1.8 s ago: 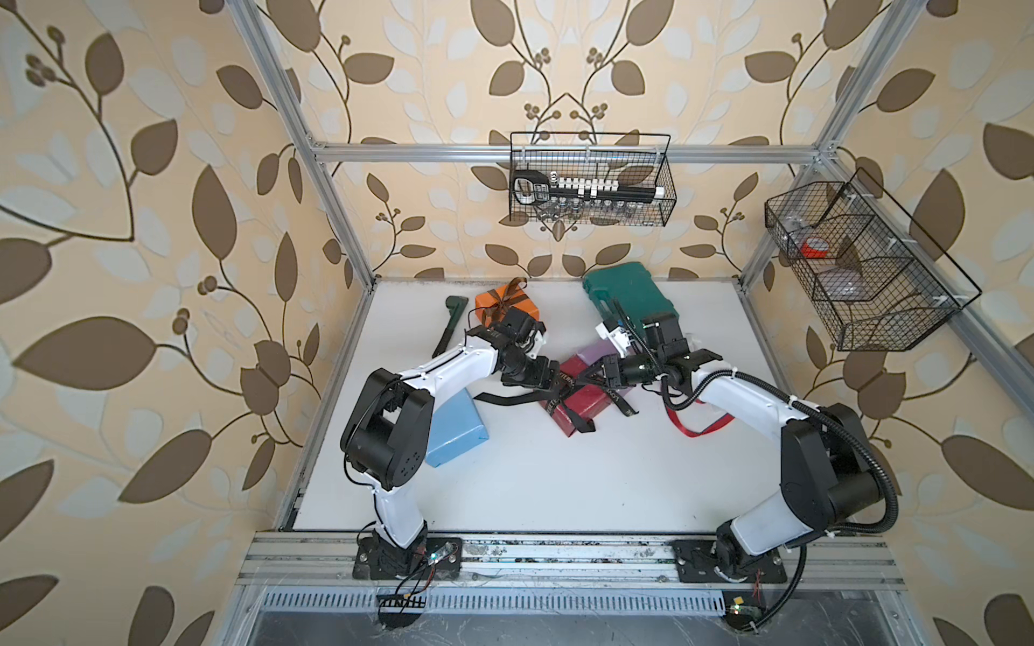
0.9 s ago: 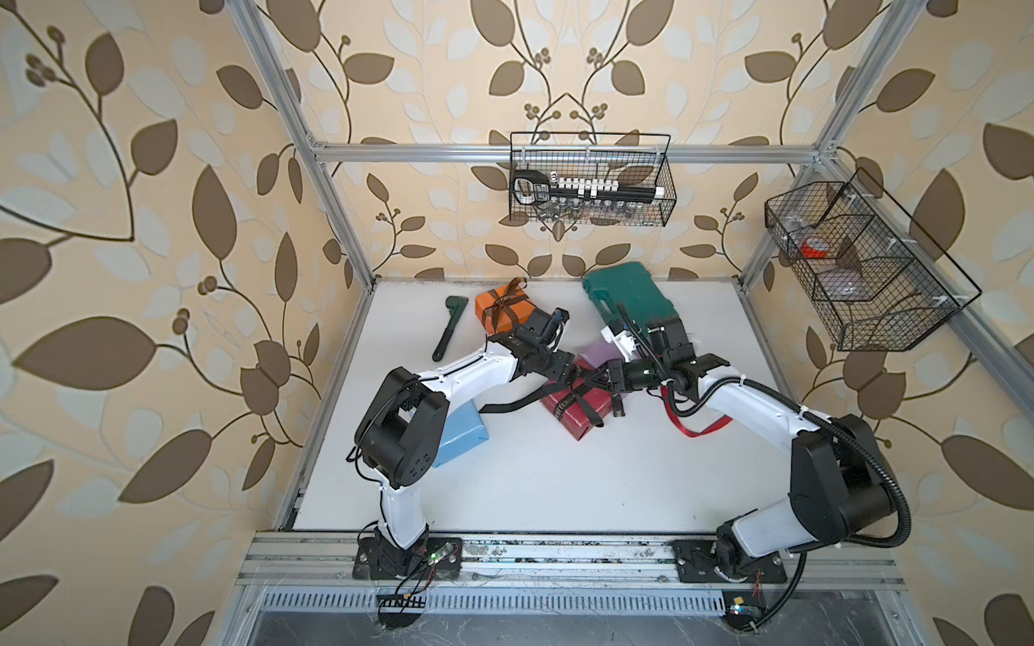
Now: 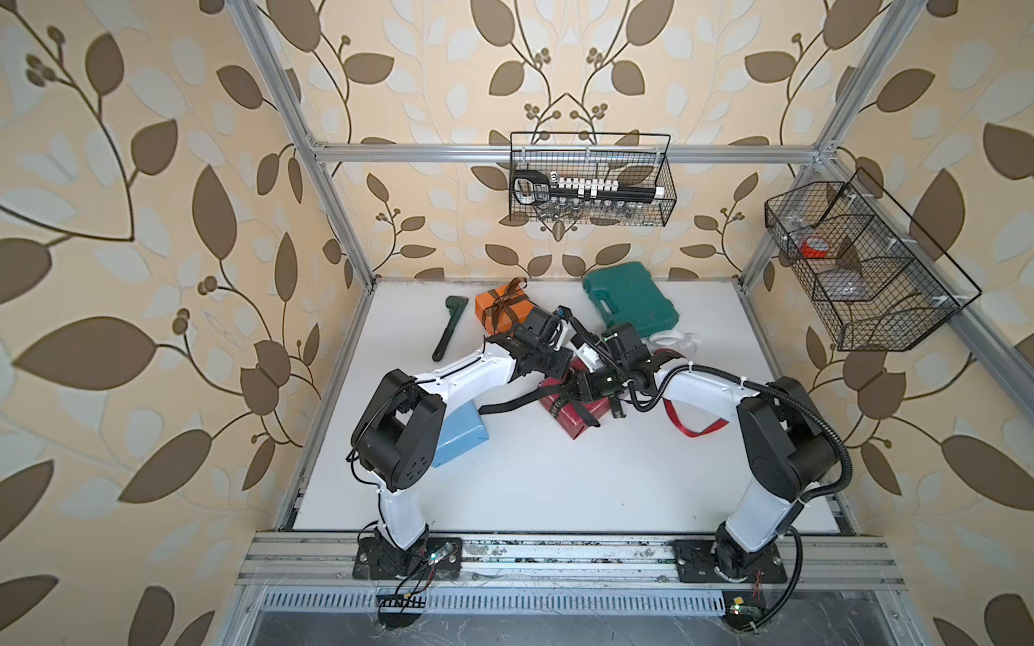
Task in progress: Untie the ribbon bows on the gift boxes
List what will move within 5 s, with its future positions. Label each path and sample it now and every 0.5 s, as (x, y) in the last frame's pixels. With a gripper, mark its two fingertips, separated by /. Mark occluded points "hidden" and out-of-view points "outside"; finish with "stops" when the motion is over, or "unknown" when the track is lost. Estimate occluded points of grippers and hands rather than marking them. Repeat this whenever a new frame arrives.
robot's left gripper: (562, 359)/(563, 360) (550, 358)/(563, 363) (546, 368)/(575, 380) (534, 344)/(570, 354) (509, 343)/(547, 346) (462, 352)/(499, 345) (483, 360)/(519, 352) (552, 361)/(581, 355) (538, 403)/(567, 395) (512, 396)/(545, 388) (509, 406)/(539, 399)
robot's right gripper: (561, 394)/(563, 394) (589, 396)/(589, 396) (593, 387)/(594, 388) (598, 384)/(599, 384) (629, 404)/(629, 404) (654, 410)/(661, 416) (646, 396)/(676, 415) (594, 411)/(613, 419) (576, 387)/(592, 394) (577, 372)/(591, 374) (563, 394)/(571, 395)

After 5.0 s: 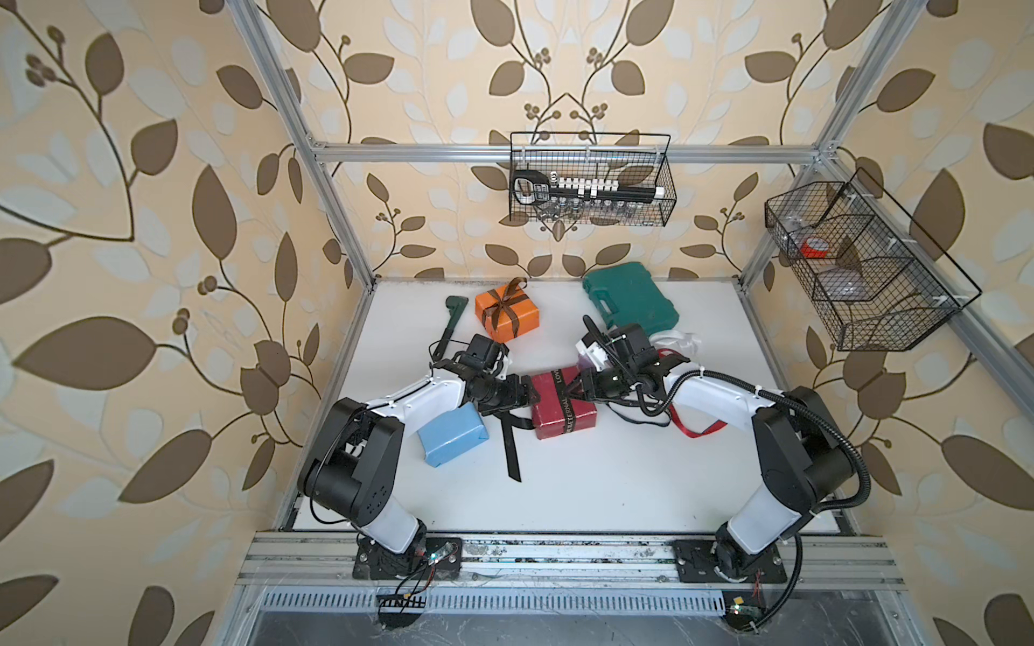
robot's right gripper: (563, 394)/(571, 395) (559, 395)/(567, 396) (549, 394)/(554, 396) (553, 394)/(553, 394) (584, 375)/(585, 376) (573, 383)/(580, 383) (555, 397)/(571, 391) (555, 400)/(569, 392) (556, 394)/(557, 393) (550, 394)/(550, 395) (555, 368)/(556, 368)

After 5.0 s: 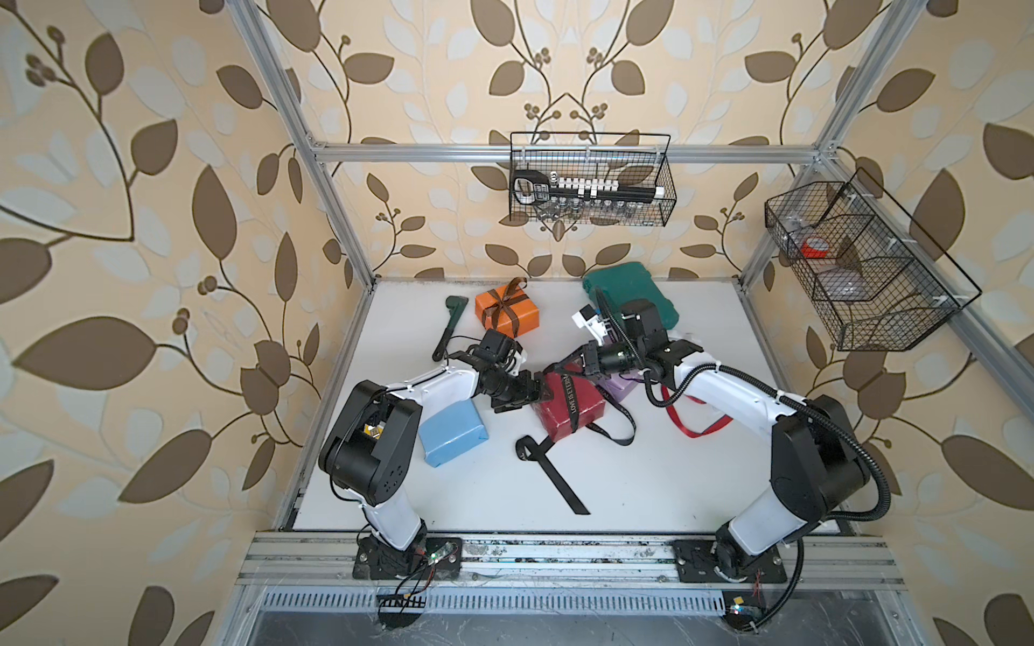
red gift box: (569, 402) (569, 402) (570, 401) (570, 401) (572, 399) (572, 401) (570, 401) (570, 401) (566, 391) (564, 388) (554, 375)
black printed ribbon: (572, 425) (575, 409) (575, 378) (580, 349) (588, 328) (583, 328) (583, 328) (585, 331) (574, 331) (574, 331) (567, 313)
robot's left gripper: (522, 405)/(552, 397) (521, 406)/(552, 397) (521, 406)/(552, 398) (520, 407)/(550, 399) (519, 408)/(550, 400) (516, 387)/(550, 385) (555, 323)/(591, 346) (555, 294)/(594, 313) (538, 284)/(568, 294) (559, 291)/(586, 303) (565, 294)/(571, 297)
robot's right gripper: (555, 368)/(556, 368) (558, 342)/(558, 342) (568, 311)/(568, 311) (581, 268)/(581, 268) (589, 230)/(589, 230) (582, 250)/(582, 250) (582, 250)/(582, 250) (584, 253)/(585, 253) (603, 249)/(604, 249) (603, 250)/(604, 250) (626, 257)/(626, 257)

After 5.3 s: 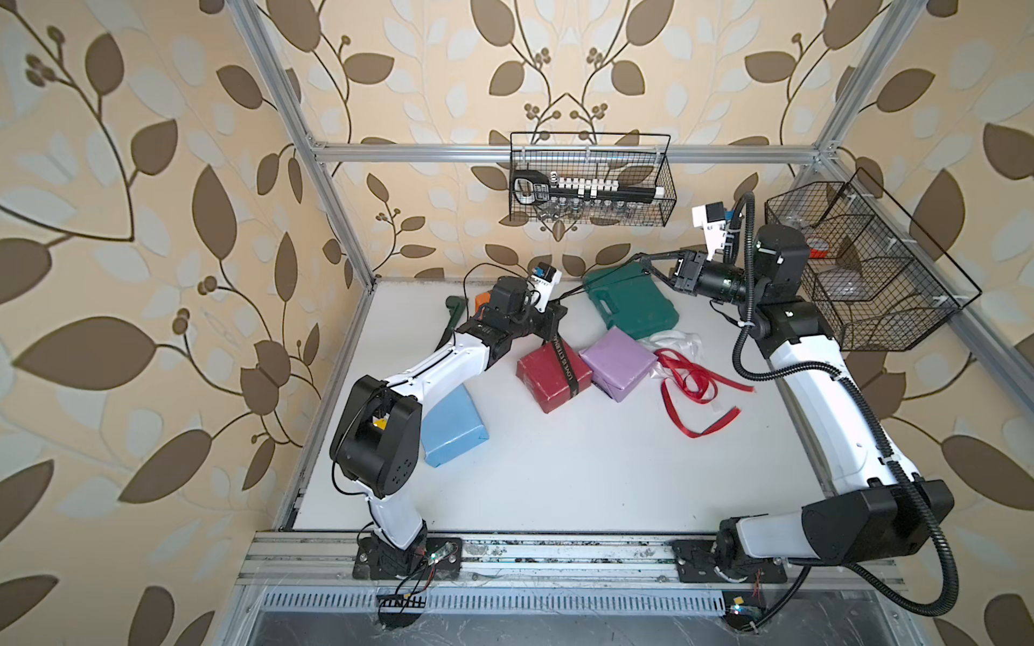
red gift box: (554, 375) (545, 373) (546, 380) (552, 392) (556, 399) stops
black printed ribbon: (570, 308) (562, 307) (580, 342) (574, 337) (572, 329) (571, 324) (568, 332) (563, 339) (550, 345) (542, 355) (539, 366)
robot's left gripper: (563, 308)/(564, 309) (558, 304)/(559, 305) (589, 317)/(590, 318) (589, 296)/(590, 296) (598, 275)/(599, 276) (600, 278)/(601, 278) (596, 290)/(597, 290) (591, 292)/(592, 292) (573, 302)/(574, 303) (563, 287)/(564, 288) (564, 286)/(565, 287)
robot's right gripper: (643, 259)/(643, 259) (653, 273)/(655, 275) (644, 299)/(659, 311) (643, 309)/(660, 322) (640, 311)/(657, 323) (603, 337)/(623, 328) (577, 346)/(589, 333) (585, 330)/(586, 330) (617, 274)/(617, 273) (551, 365)/(551, 364) (527, 368)/(534, 358)

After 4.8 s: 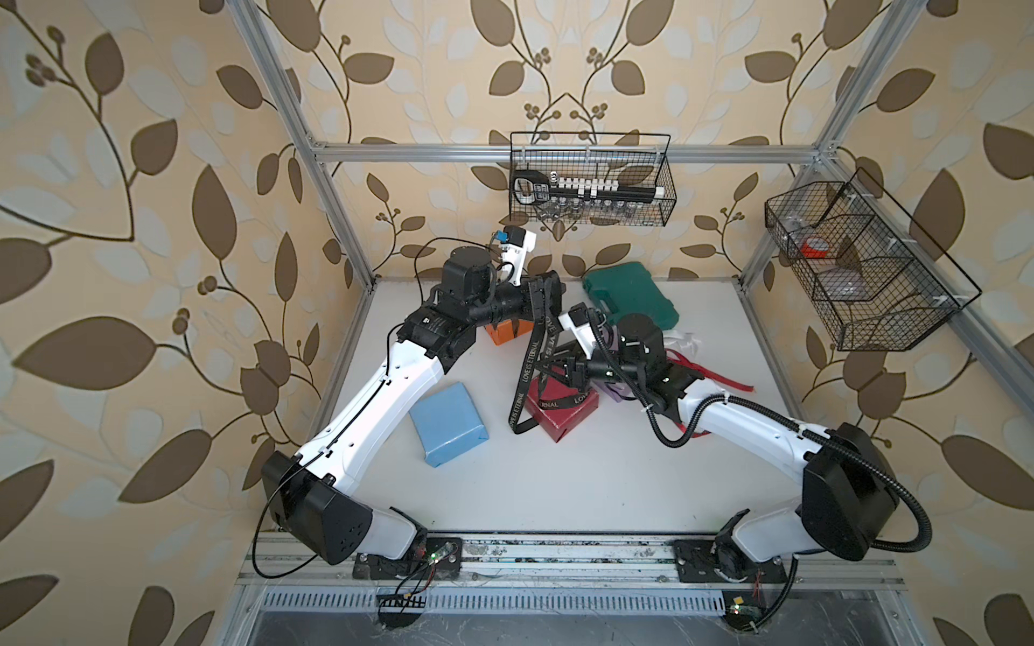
black printed ribbon: (540, 365) (538, 367) (536, 367) (538, 360) (545, 353) (549, 364) (592, 315) (702, 298) (716, 342) (708, 356) (701, 369)
robot's left gripper: (564, 287)/(565, 287) (564, 286)/(565, 286) (562, 283)/(564, 283) (538, 290)/(539, 290) (512, 302)/(546, 296) (505, 348)/(538, 341) (498, 348)/(533, 342) (497, 352)/(532, 347) (498, 354)/(533, 348) (498, 354)/(533, 349) (497, 365)/(532, 359)
robot's right gripper: (536, 365)/(540, 357) (519, 367)/(526, 356) (514, 366)/(521, 356) (526, 352)/(526, 352) (534, 319)/(535, 318) (529, 327)/(529, 326) (609, 256)/(610, 255) (748, 216)/(749, 216) (728, 300)/(729, 301) (686, 364)/(713, 390) (642, 346)/(675, 359)

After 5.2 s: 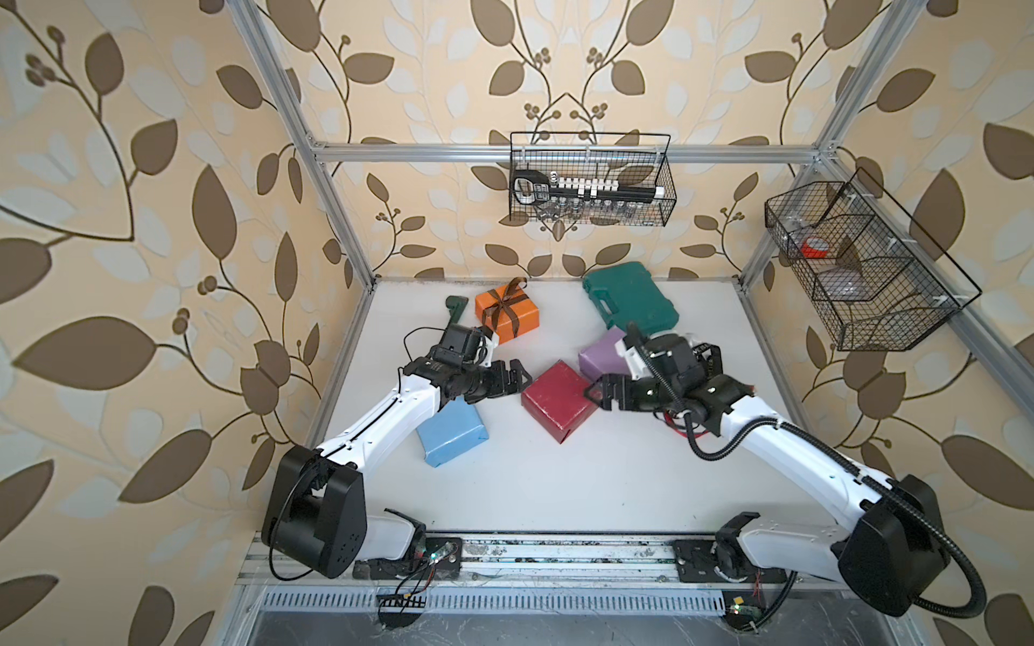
red gift box: (561, 401) (553, 374) (546, 348) (543, 338) (544, 338) (545, 338) (564, 342) (581, 345) stops
orange gift box with brown bow: (507, 310) (505, 308) (503, 306) (502, 305) (501, 304) (501, 304) (514, 324) (525, 341) (525, 342) (527, 346) (533, 360)
robot's left gripper: (496, 389)/(530, 381) (455, 367)/(486, 348) (463, 340)/(490, 318) (467, 330)/(490, 308) (469, 285)/(491, 269) (487, 283)/(504, 274) (489, 317)/(505, 305) (499, 340)/(518, 327) (489, 282)/(510, 270) (517, 303)/(536, 295) (534, 340)/(552, 334)
robot's right gripper: (585, 394)/(616, 396) (532, 440)/(563, 436) (515, 365)/(544, 366) (529, 284)/(553, 284) (530, 307)/(550, 306) (531, 305)/(551, 304) (534, 316)/(553, 315) (533, 320)/(549, 319) (539, 316)/(555, 314) (557, 327)/(576, 323) (577, 352)/(596, 347)

